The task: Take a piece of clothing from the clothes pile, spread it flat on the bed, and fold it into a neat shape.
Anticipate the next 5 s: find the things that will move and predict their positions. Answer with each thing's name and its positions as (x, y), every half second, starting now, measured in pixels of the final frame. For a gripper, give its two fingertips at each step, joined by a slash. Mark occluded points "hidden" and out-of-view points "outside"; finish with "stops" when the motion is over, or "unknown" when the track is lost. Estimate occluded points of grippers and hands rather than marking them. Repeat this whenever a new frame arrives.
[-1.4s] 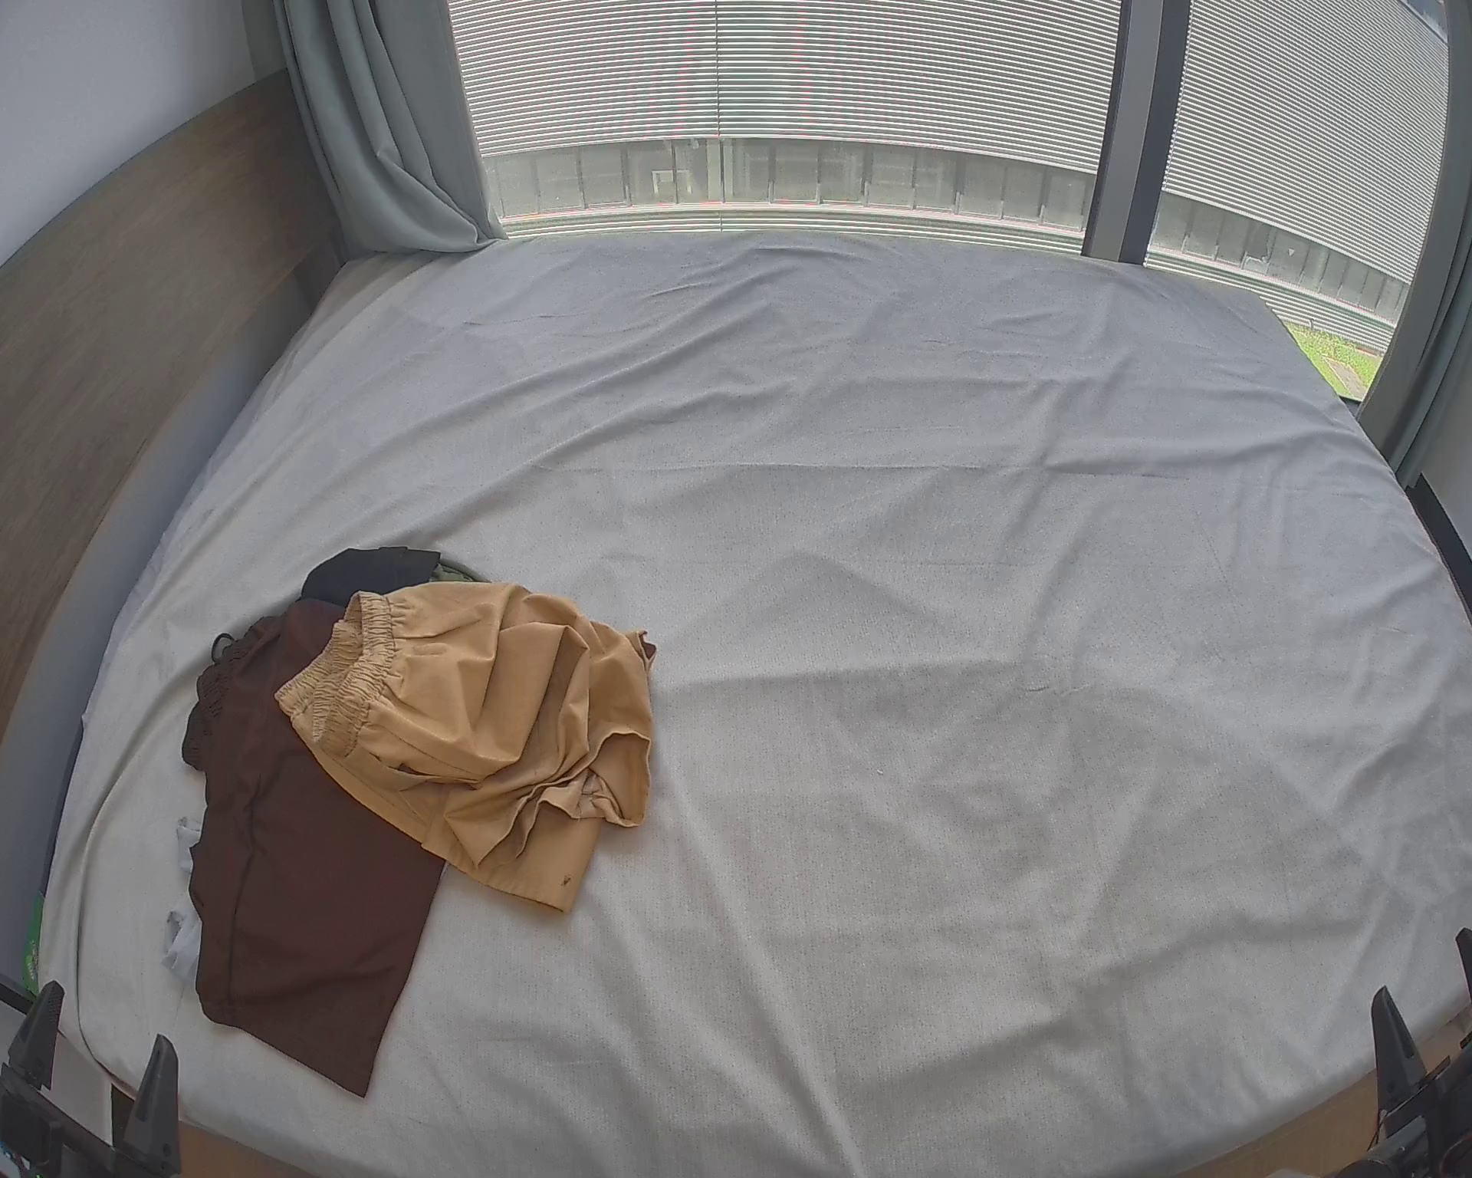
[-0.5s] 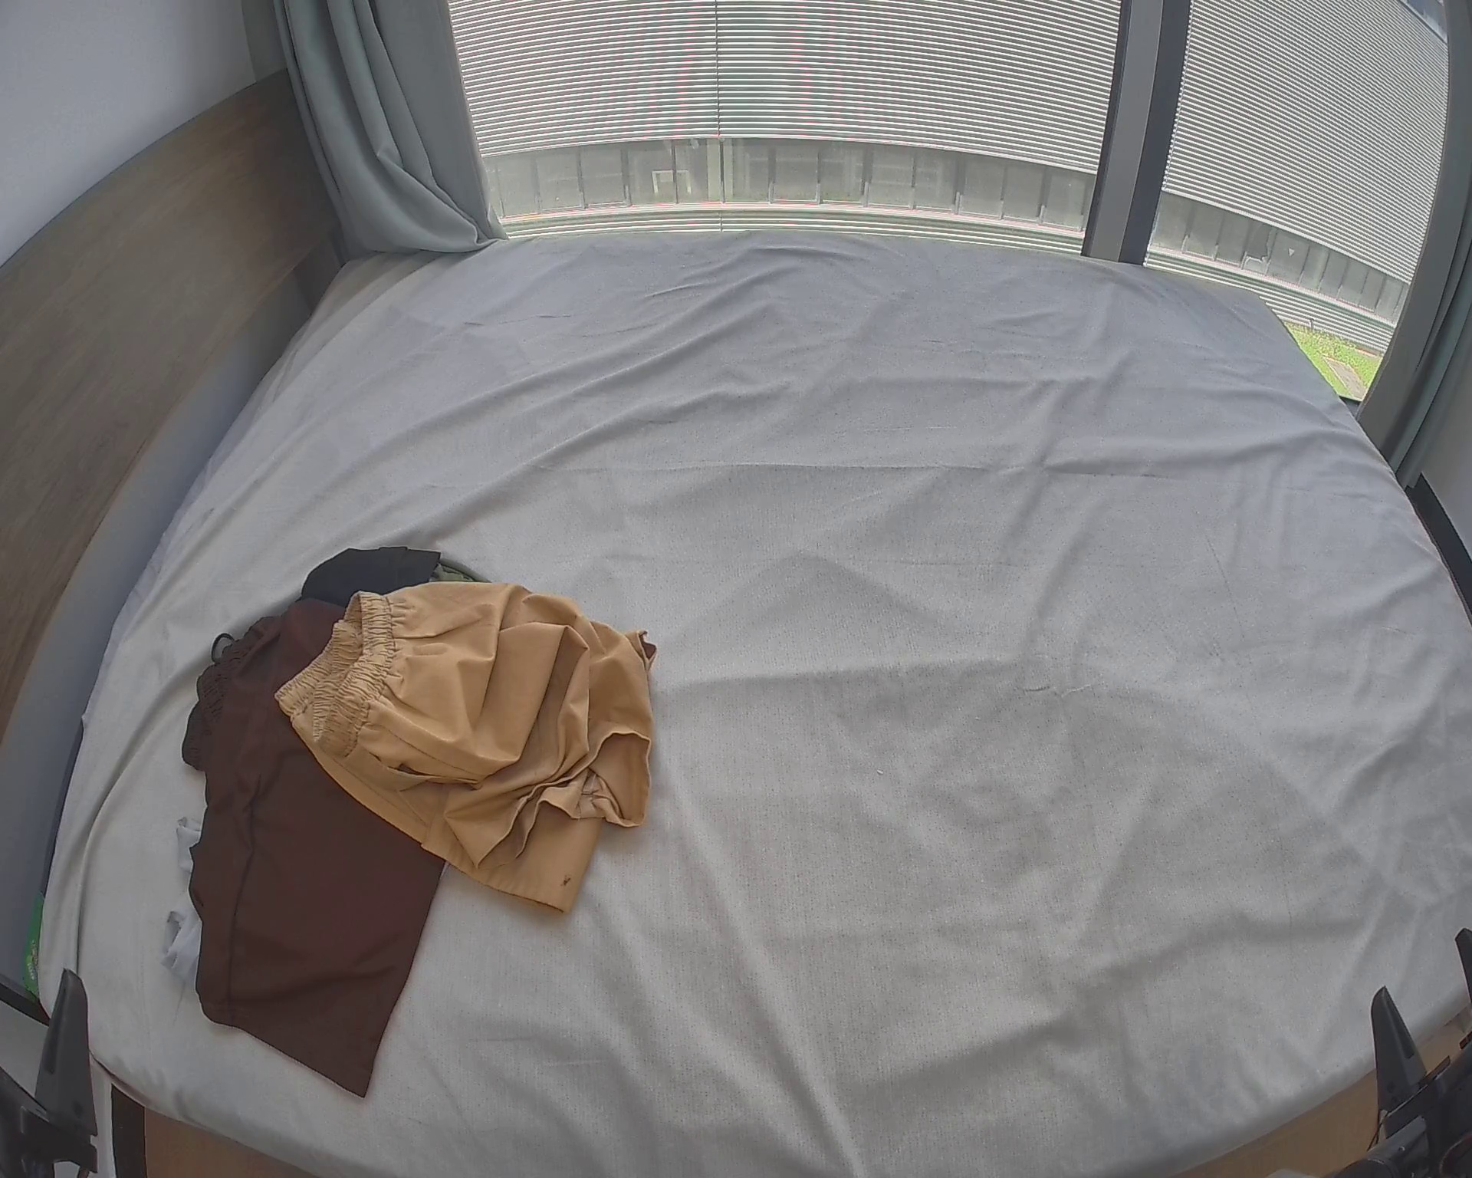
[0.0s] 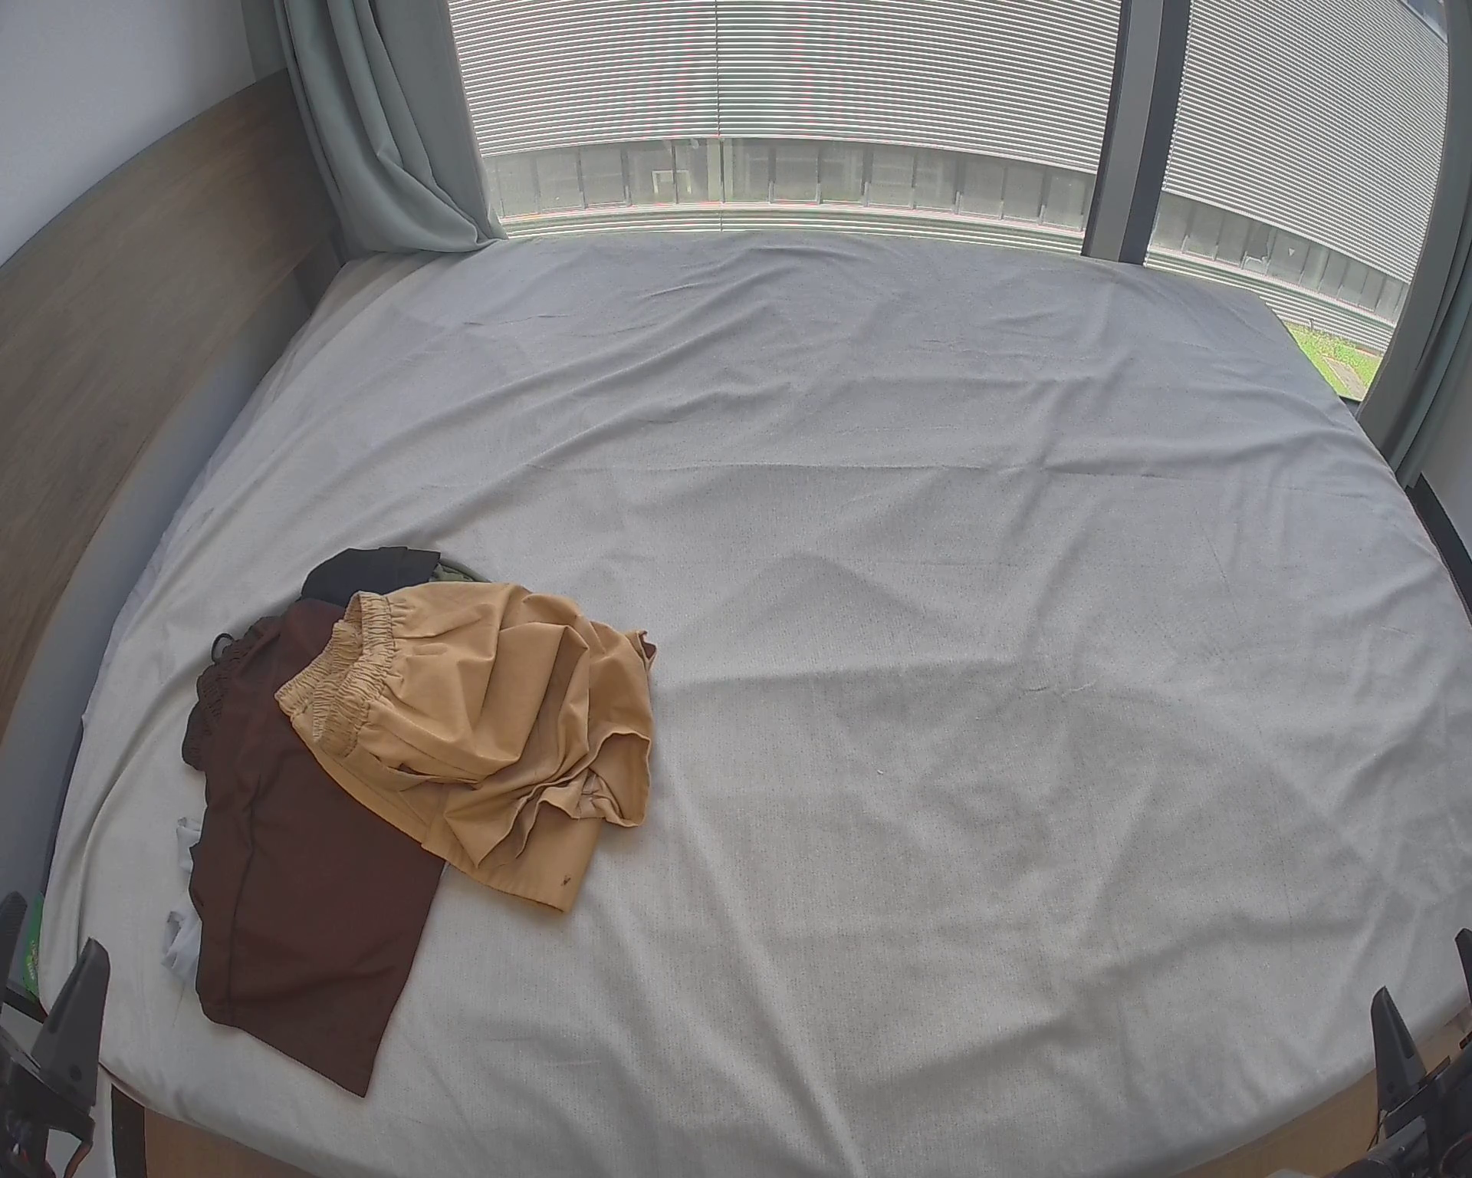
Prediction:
robot's left gripper: (24, 898)/(99, 946) (55, 853)/(120, 890) (98, 790)/(170, 813) (149, 753)/(220, 774) (195, 691)/(262, 701) (234, 669)/(293, 672) (251, 656)/(301, 655) (261, 643)/(312, 649) (280, 663)/(329, 672) (295, 683)/(346, 698) (317, 691)/(369, 710)

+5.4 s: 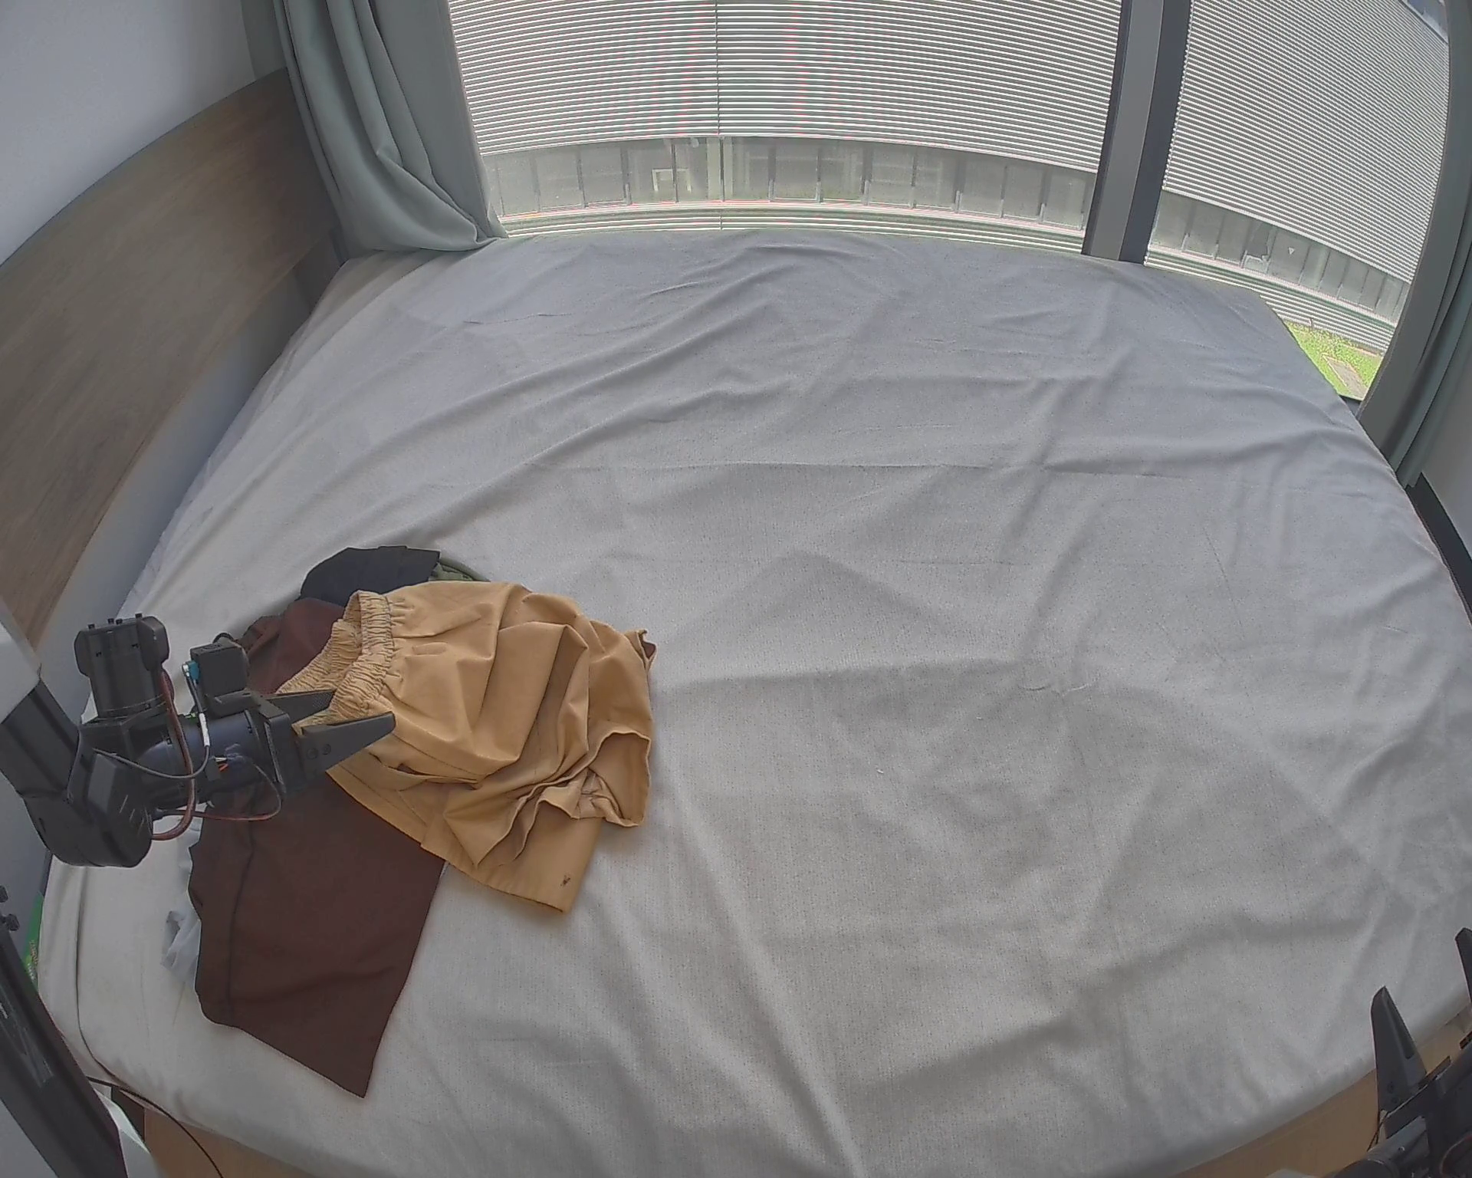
tan shorts: (485, 729) (485, 729) (485, 729) (485, 730) (485, 732) (486, 724) (481, 706) (475, 694) (472, 686) (482, 678) (500, 669)
robot's left gripper: (341, 699)/(392, 723) (359, 728)/(410, 759) (377, 736)/(416, 762) (396, 759)/(399, 761) (385, 734)/(387, 734) (372, 662)/(374, 659) (367, 563)/(369, 560) (378, 530)/(380, 526) (363, 473)/(365, 467) (372, 445)/(373, 438) (439, 408)/(441, 400)

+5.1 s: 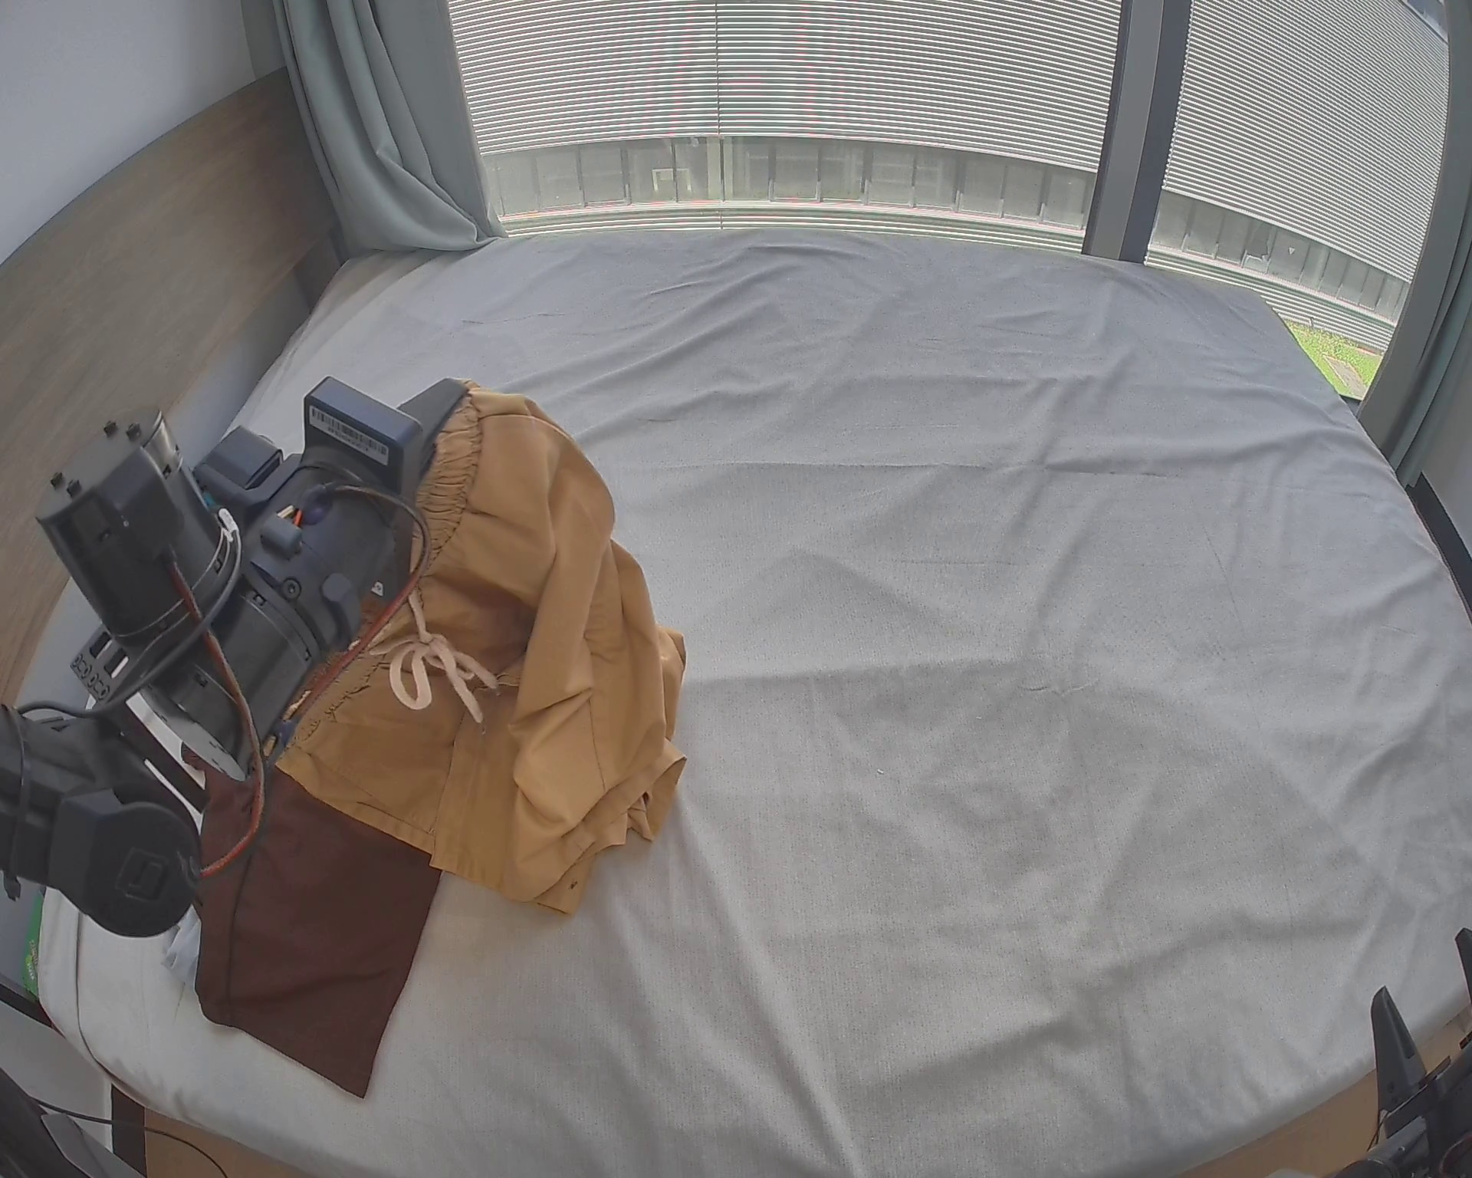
tan shorts: (504, 667) (614, 670) (708, 683) (777, 712) (846, 741) (1023, 656) (1145, 587) (920, 725) (869, 775) (856, 778) (839, 778)
robot's left gripper: (462, 402)/(464, 394) (600, 386)/(602, 377) (721, 403)/(724, 394) (879, 503)/(884, 495) (1054, 534)/(1060, 528) (1214, 403)/(1220, 394) (1146, 98)/(1148, 85) (925, 518)/(930, 511) (800, 672)/(805, 669) (748, 682)/(752, 679) (648, 710)/(652, 707)

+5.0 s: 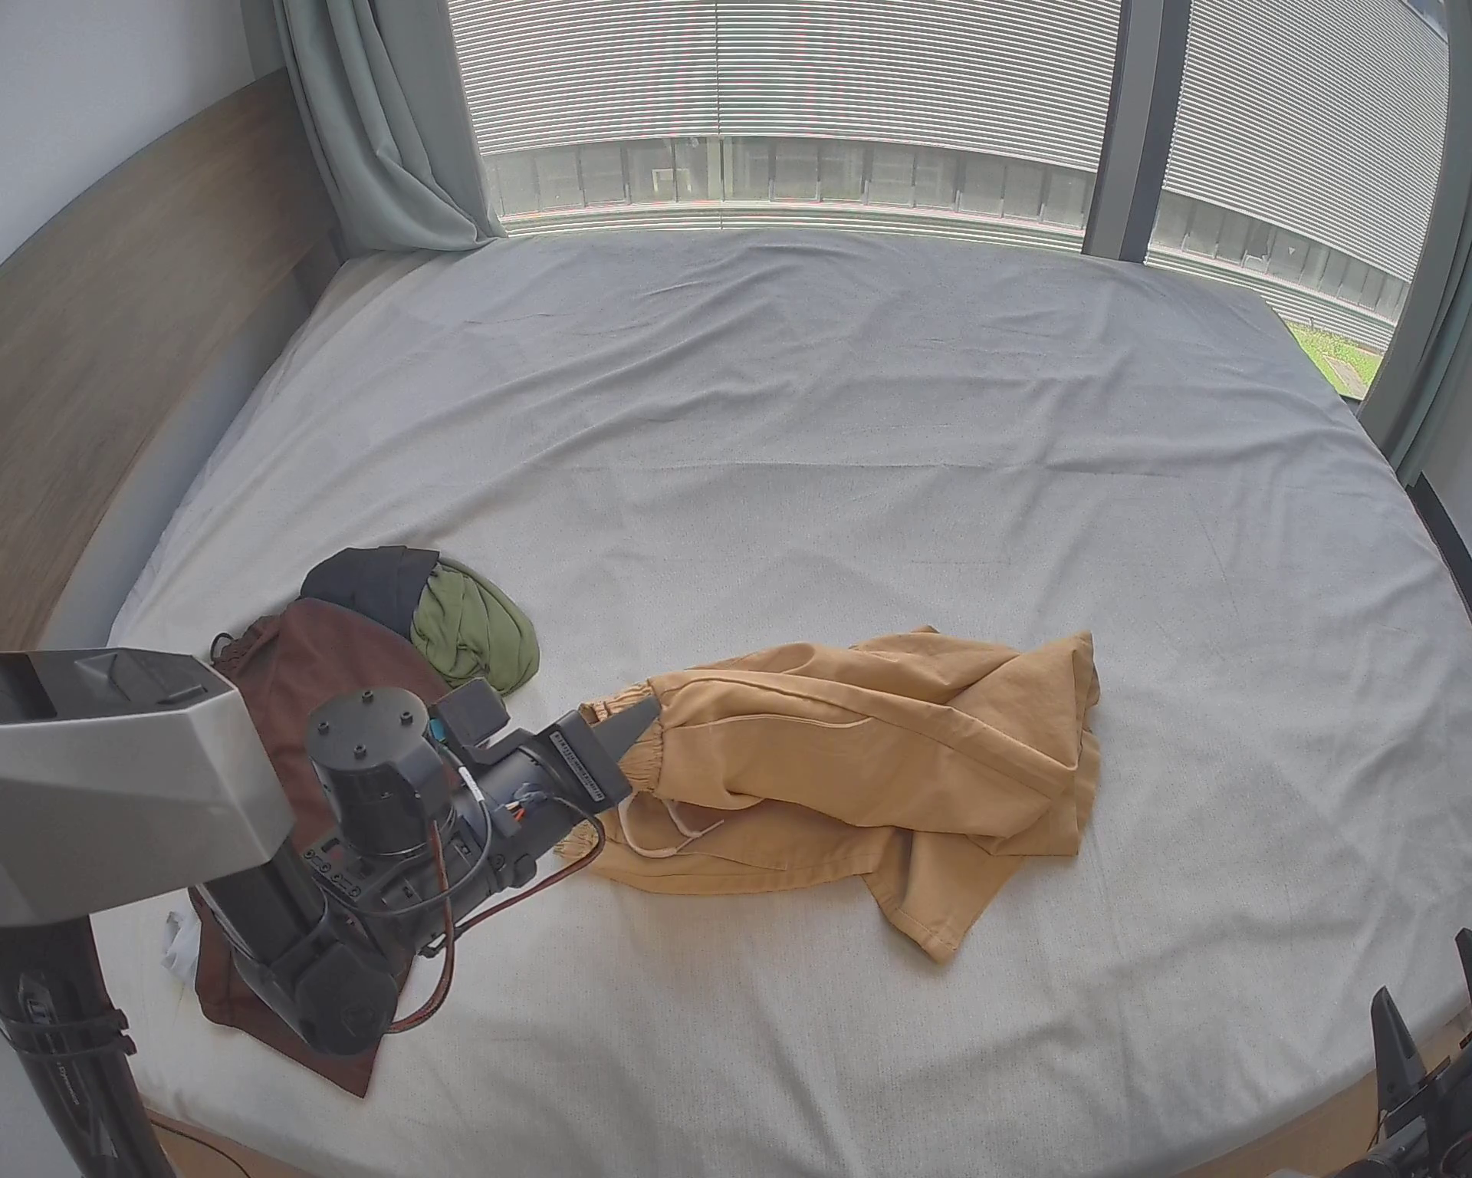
tan shorts: (839, 778) (828, 775) (824, 772) (821, 771) stops
robot's left gripper: (648, 710)/(652, 707) (552, 701)/(557, 699) (538, 689)/(542, 688) (532, 686)/(536, 684) (530, 681)/(534, 680) (529, 673)/(533, 672) (524, 655)/(528, 653) (523, 651)/(527, 649) (526, 656)/(530, 654) (519, 658)/(523, 656) (514, 662)/(518, 660)
robot's right gripper: (1383, 989)/(1461, 932) (1383, 989)/(1461, 932) (1383, 989)/(1461, 932) (1447, 926)/outside (1443, 799)/outside (1357, 710)/(1432, 673) (1267, 675)/(1343, 641) (1198, 603)/(1273, 591) (1121, 616)/(1197, 608) (1063, 629)/(1135, 628) (1038, 667)/(1108, 673)

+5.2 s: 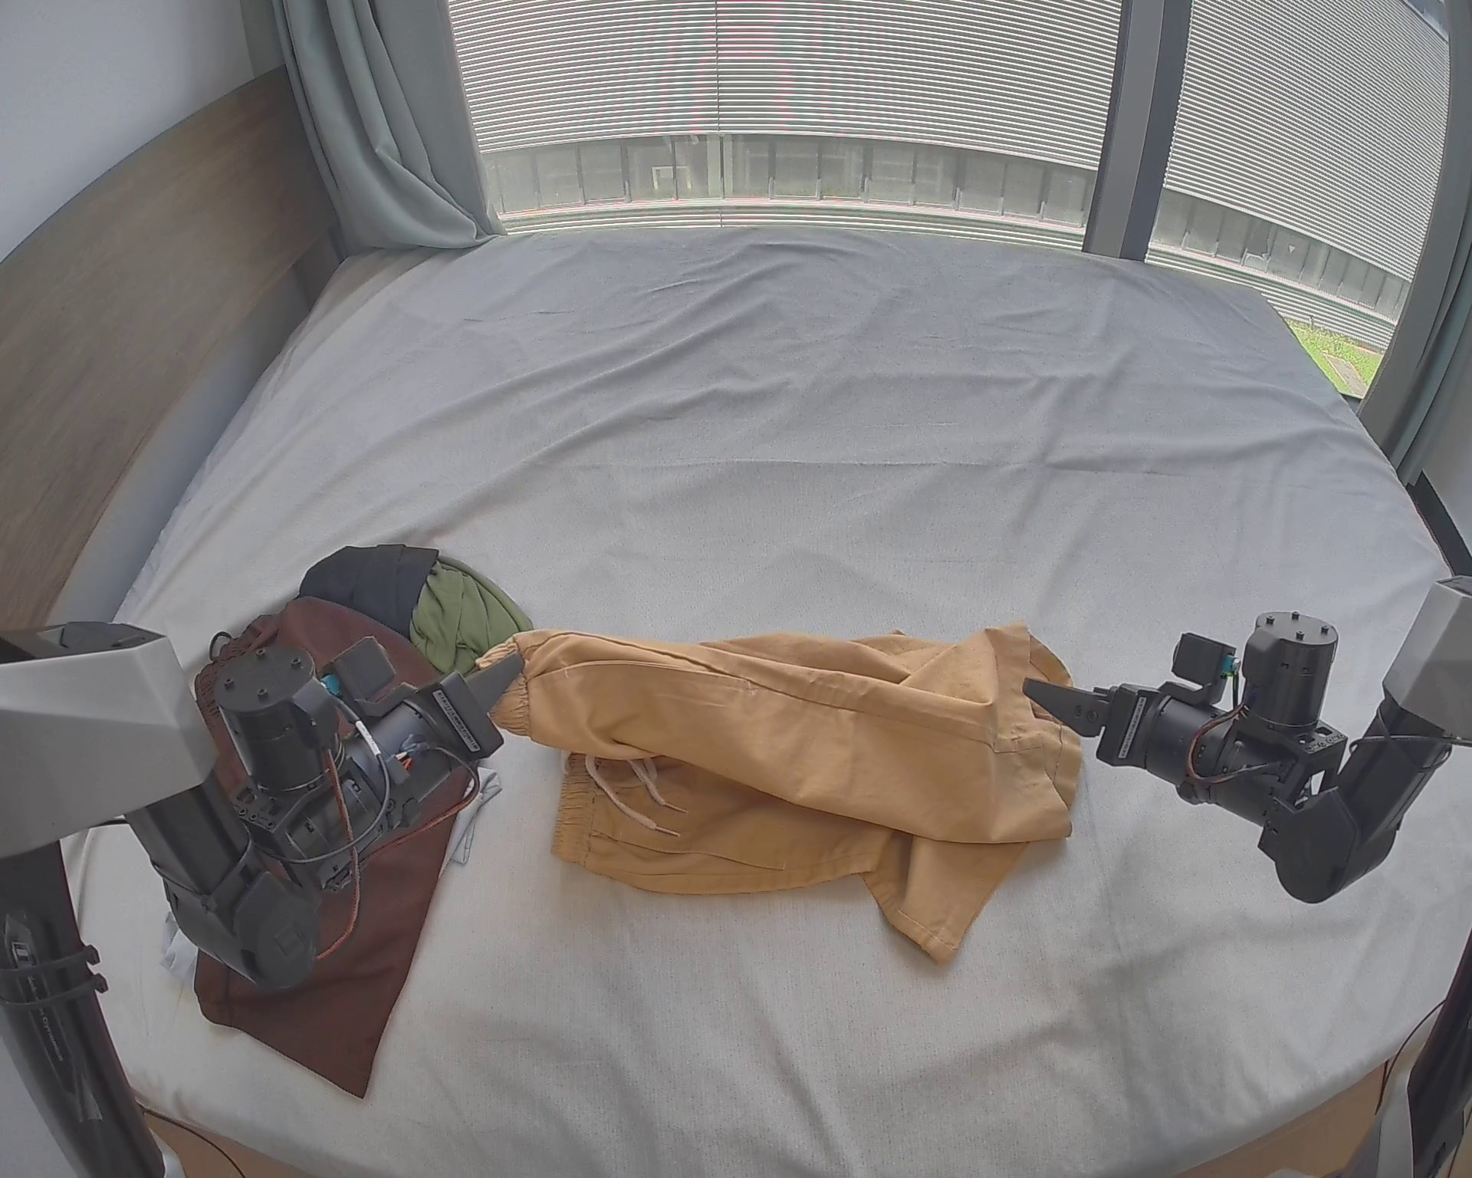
robot's right gripper: (1028, 680)/(1095, 689) (1013, 704)/(1073, 719) (1001, 715)/(1056, 737) (993, 717)/(1043, 743) (1013, 734)/(1016, 735) (1027, 742)/(1029, 743) (1071, 747)/(1072, 748) (1097, 741)/(1098, 742) (1057, 758)/(1061, 771) (1042, 770)/(1053, 784) (1007, 788)/(1023, 794)

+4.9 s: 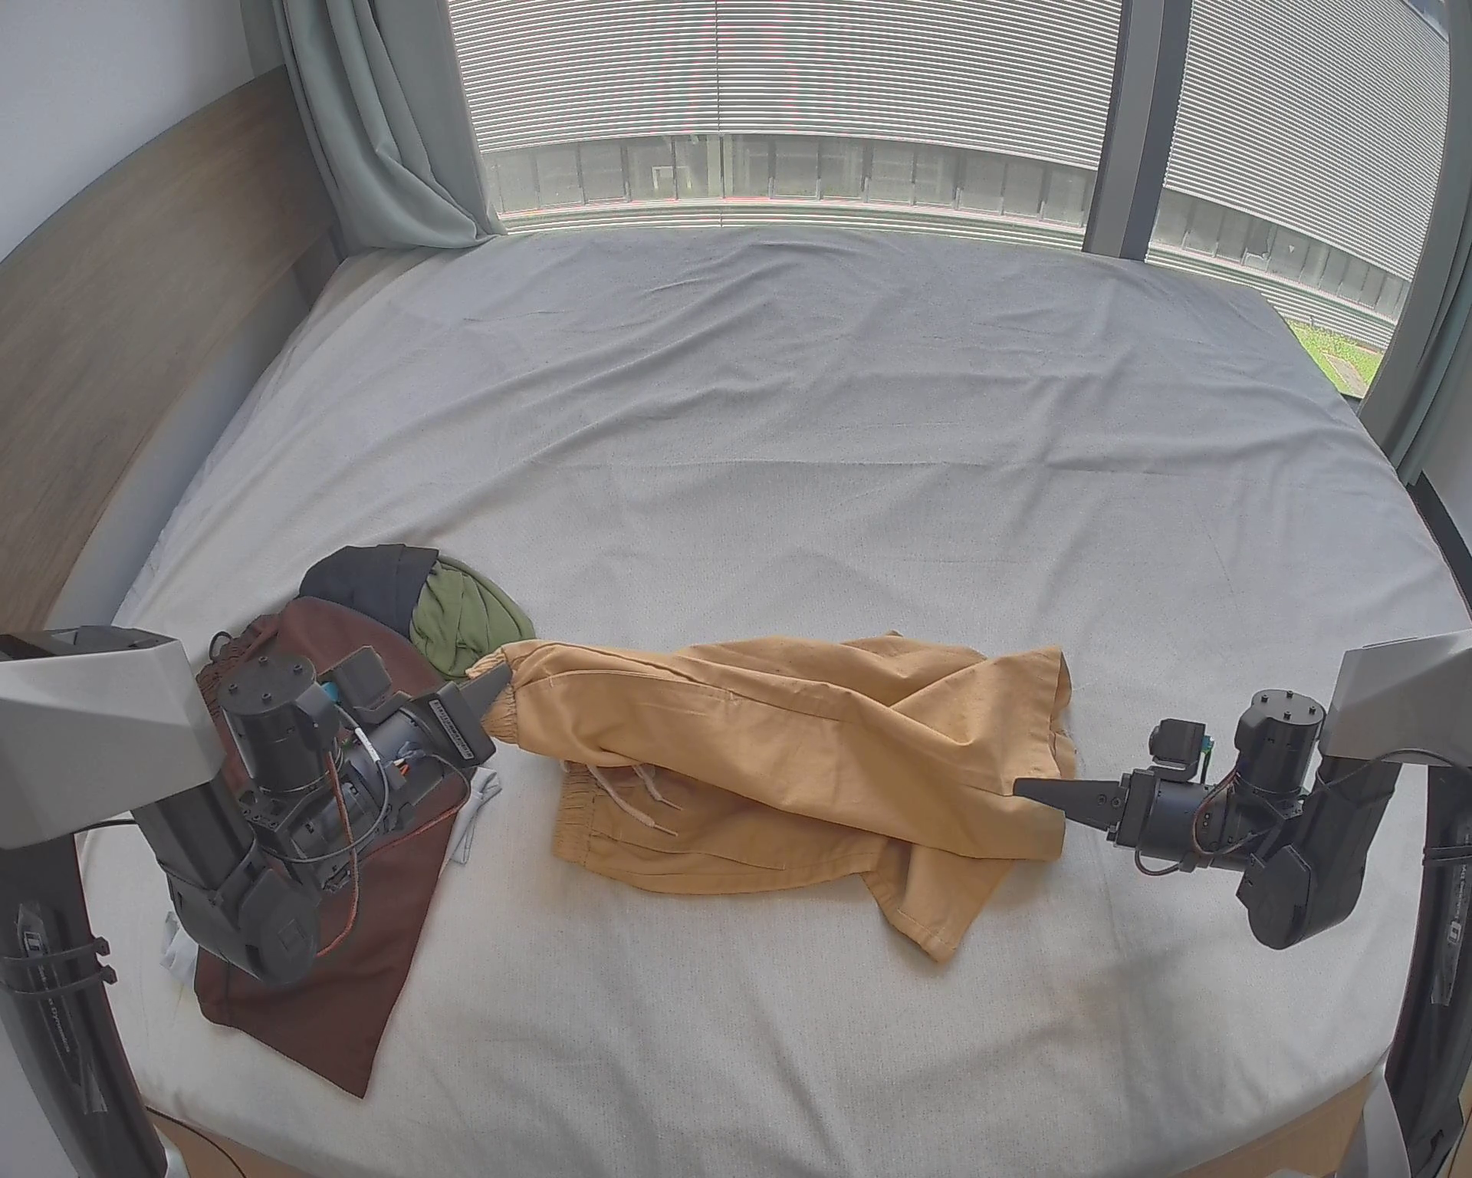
tan shorts: (812, 771) (812, 771) (812, 771) (809, 767) (795, 749) (782, 734) (782, 732) (782, 730) (784, 726) (784, 721) (788, 711)
robot's left gripper: (503, 675)/(507, 673) (508, 677)/(512, 676) (507, 676)/(511, 675) (503, 667)/(508, 665) (493, 616)/(497, 615) (472, 577)/(476, 575) (453, 575)/(456, 574) (445, 579)/(449, 578) stops
robot's right gripper: (1018, 783)/(1031, 793) (969, 787)/(992, 787) (978, 791)/(984, 790) (989, 765)/(990, 765) (1003, 691)/(1004, 691) (1013, 652)/(1015, 652) (1028, 616)/(1029, 616) (1035, 603)/(1036, 603) (1041, 592)/(1043, 592) (1051, 576)/(1052, 576) (1063, 566)/(1064, 566)

